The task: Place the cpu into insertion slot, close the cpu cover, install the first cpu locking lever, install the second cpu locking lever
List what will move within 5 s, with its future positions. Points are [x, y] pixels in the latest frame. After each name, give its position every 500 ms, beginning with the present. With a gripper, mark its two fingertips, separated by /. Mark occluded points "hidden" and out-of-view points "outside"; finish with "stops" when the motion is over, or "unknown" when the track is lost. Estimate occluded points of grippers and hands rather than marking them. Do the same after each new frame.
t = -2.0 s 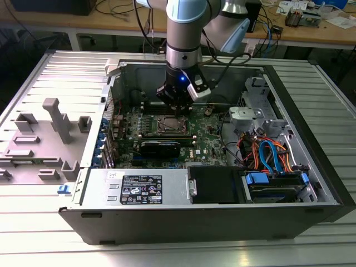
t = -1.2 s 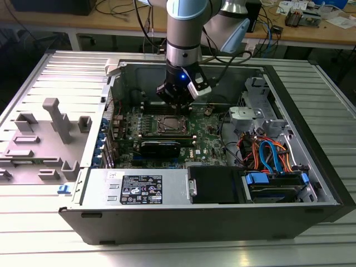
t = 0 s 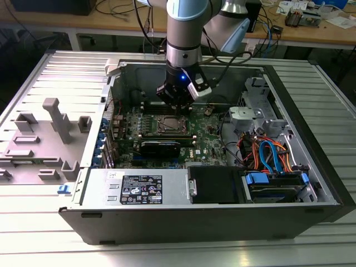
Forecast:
gripper: [178, 114]/[178, 114] [178, 115]/[178, 115] [178, 115]/[178, 115] [178, 114]/[178, 114] [178, 115]/[178, 115] [178, 117]/[178, 117] [178, 119]/[178, 119] stops

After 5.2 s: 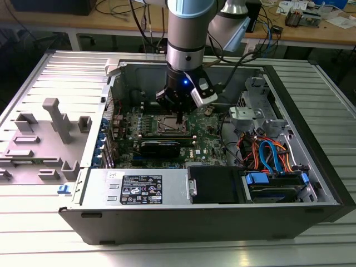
gripper: [179, 121]/[179, 121] [179, 123]/[179, 123] [179, 124]/[179, 124] [179, 123]/[179, 124] [179, 123]/[179, 124] [179, 123]/[179, 123] [177, 124]/[177, 124] [177, 127]/[176, 127] [171, 127]/[171, 127] [168, 127]/[168, 127] [166, 128]/[166, 128]

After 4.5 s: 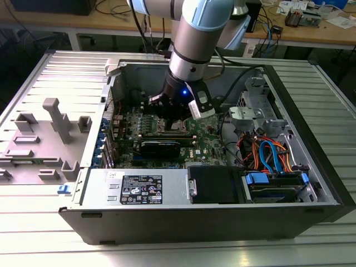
gripper: [168, 127]/[168, 127] [166, 128]/[166, 128] [163, 129]/[163, 129] [162, 131]/[162, 131] [162, 130]/[162, 130] [161, 130]/[161, 130] [160, 130]/[160, 130] stops

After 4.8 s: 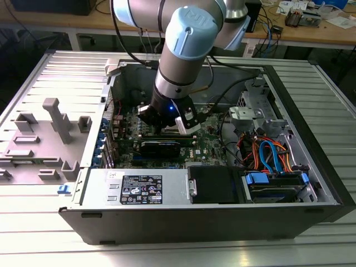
gripper: [158, 131]/[157, 131] [158, 131]/[157, 131] [158, 131]/[157, 131] [157, 131]/[157, 131] [157, 131]/[157, 131] [157, 131]/[156, 131] [157, 131]/[156, 131] [157, 124]/[156, 124] [157, 120]/[157, 120] [161, 119]/[160, 119] [164, 119]/[163, 119]

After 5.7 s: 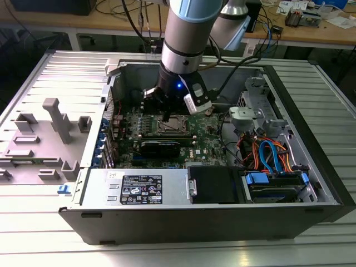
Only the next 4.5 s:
gripper: [166, 118]/[165, 118] [166, 120]/[166, 120] [166, 121]/[166, 121] [166, 124]/[165, 124] [165, 125]/[164, 125] [164, 126]/[163, 126] [163, 128]/[163, 128] [161, 129]/[161, 129] stops

